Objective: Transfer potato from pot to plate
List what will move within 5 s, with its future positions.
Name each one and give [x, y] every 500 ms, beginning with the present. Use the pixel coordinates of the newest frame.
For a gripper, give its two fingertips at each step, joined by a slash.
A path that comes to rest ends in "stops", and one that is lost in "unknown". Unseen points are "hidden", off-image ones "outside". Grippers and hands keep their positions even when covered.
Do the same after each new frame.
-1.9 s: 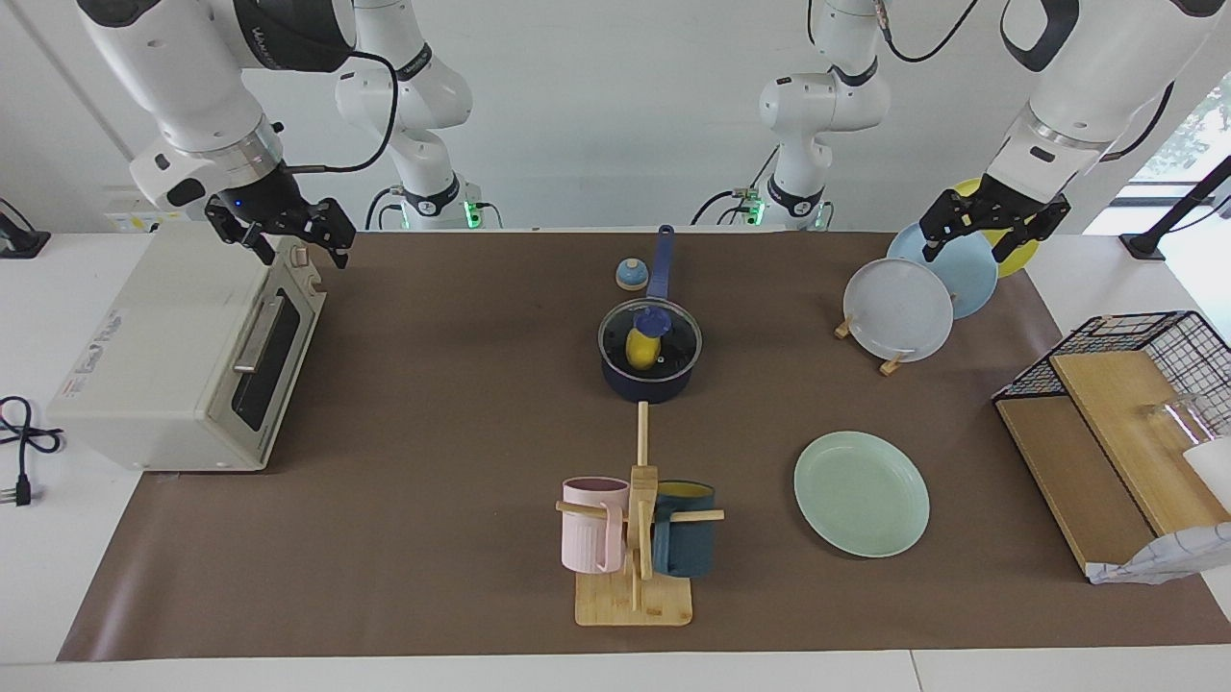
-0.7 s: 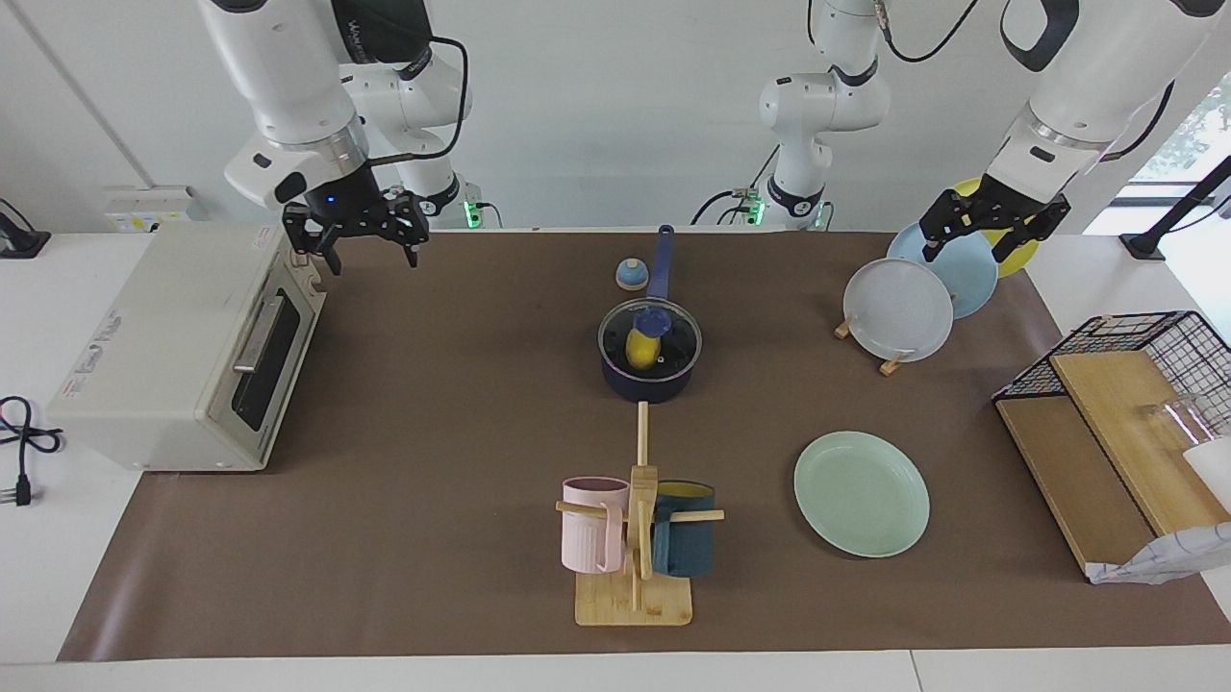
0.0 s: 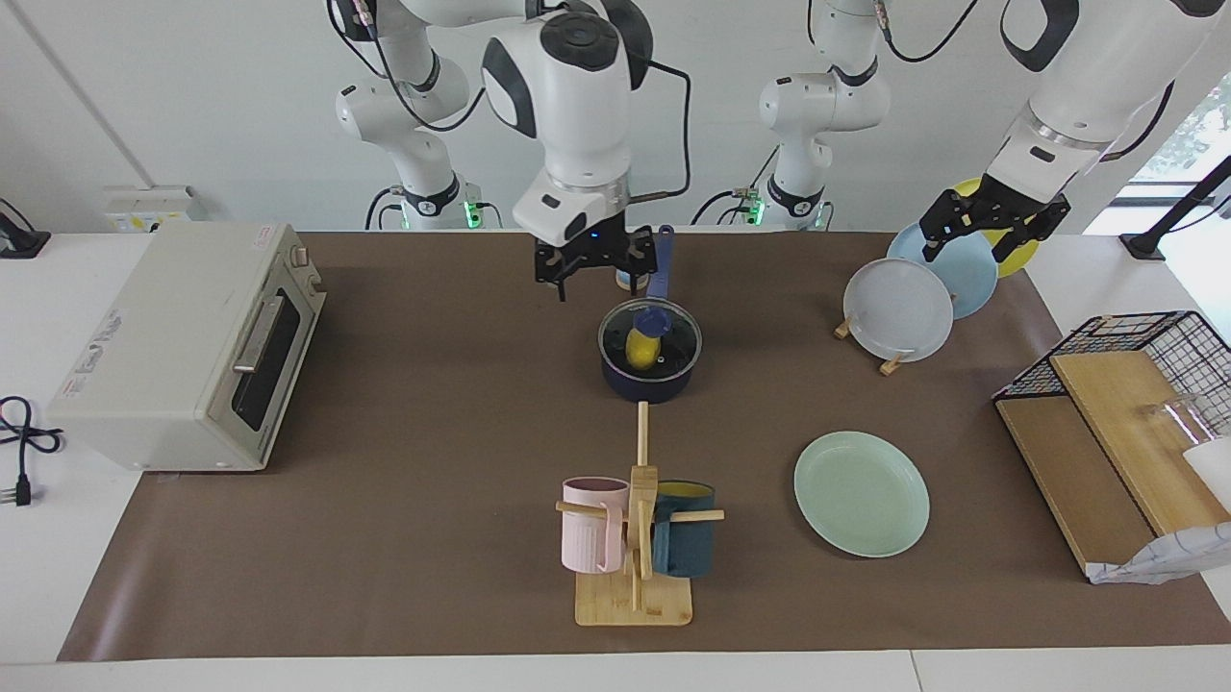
glass lid with blue knob: [650, 338] [650, 338] [650, 338] [650, 338] [650, 338] [650, 338] [649, 337] [645, 333] [563, 362] [429, 378] [382, 383]
robot's left gripper: [933, 256]/[997, 256] [933, 256]/[998, 256] [933, 256]/[998, 256] [933, 256]/[998, 256] [933, 256]/[998, 256] [933, 256]/[998, 256] [933, 256]/[998, 256] [933, 256]/[997, 256] [878, 261]/[943, 263] [718, 292]/[775, 287] [652, 346]/[700, 333]
robot's right gripper: [570, 298]/[634, 293] [632, 310]/[689, 304] [617, 318]/[671, 312] [616, 320]/[668, 313] [618, 324]/[670, 316] [621, 329]/[671, 321] [628, 330]/[669, 323] [632, 325]/[669, 319] [558, 348]/[600, 343] [390, 368]/[433, 357] [361, 380]/[399, 367]

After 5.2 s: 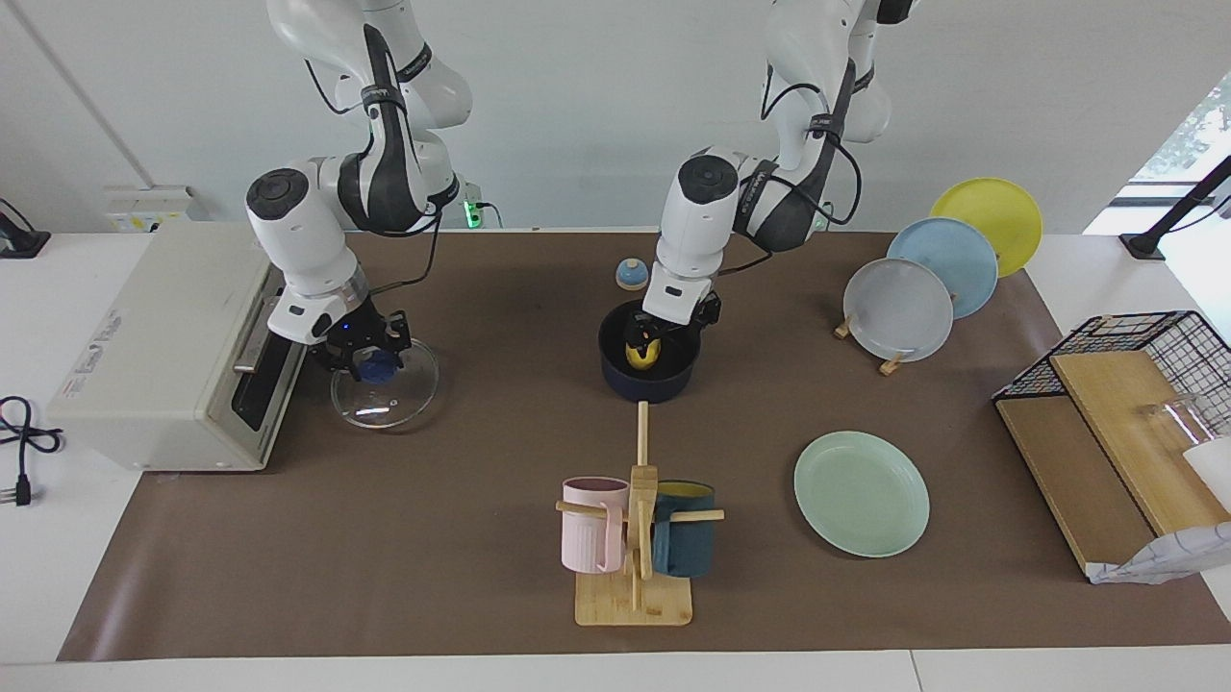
yellow potato: [642, 346] [644, 348] [644, 348] [645, 347] [655, 344] [708, 351] [827, 383] [885, 436] [861, 475] [857, 483] [835, 484]
robot's left gripper: [642, 354]/[689, 339] [628, 363]/[672, 346] [624, 358]/[667, 340] [629, 355]/[657, 343] [635, 355]/[661, 344] [684, 354]/[713, 340] [826, 397]/[857, 386] [875, 460]/[906, 452] [848, 484]/[877, 476] [846, 484]/[881, 475] [908, 428]/[960, 414]
robot's right gripper: [361, 378]/[398, 366] [356, 379]/[393, 369] [358, 379]/[397, 369] [342, 378]/[397, 362] [340, 326]/[404, 312] [303, 267]/[373, 257] [314, 257]/[383, 251] [288, 255]/[357, 253] [290, 256]/[360, 253] [284, 254]/[353, 252] [256, 250]/[325, 251]

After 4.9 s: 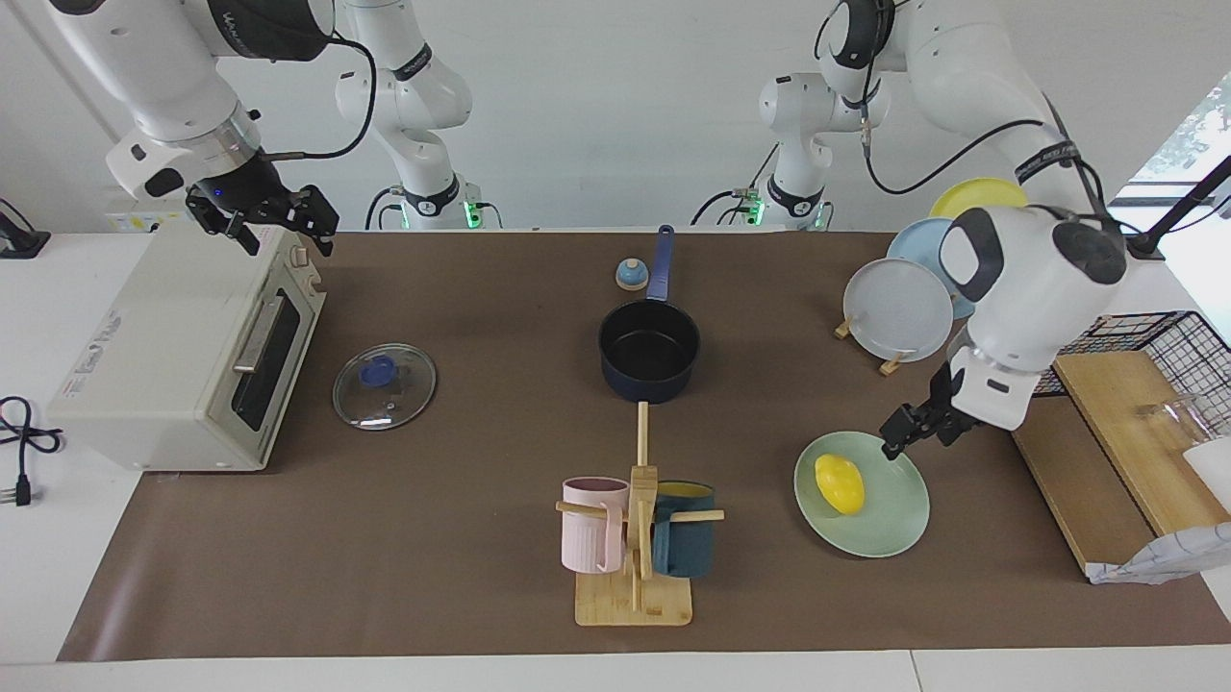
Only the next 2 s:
robot's left gripper: [891, 453]/[942, 440] [945, 319]/[999, 307] [912, 278]/[971, 272] [907, 253]/[970, 252] [909, 259]/[972, 258]

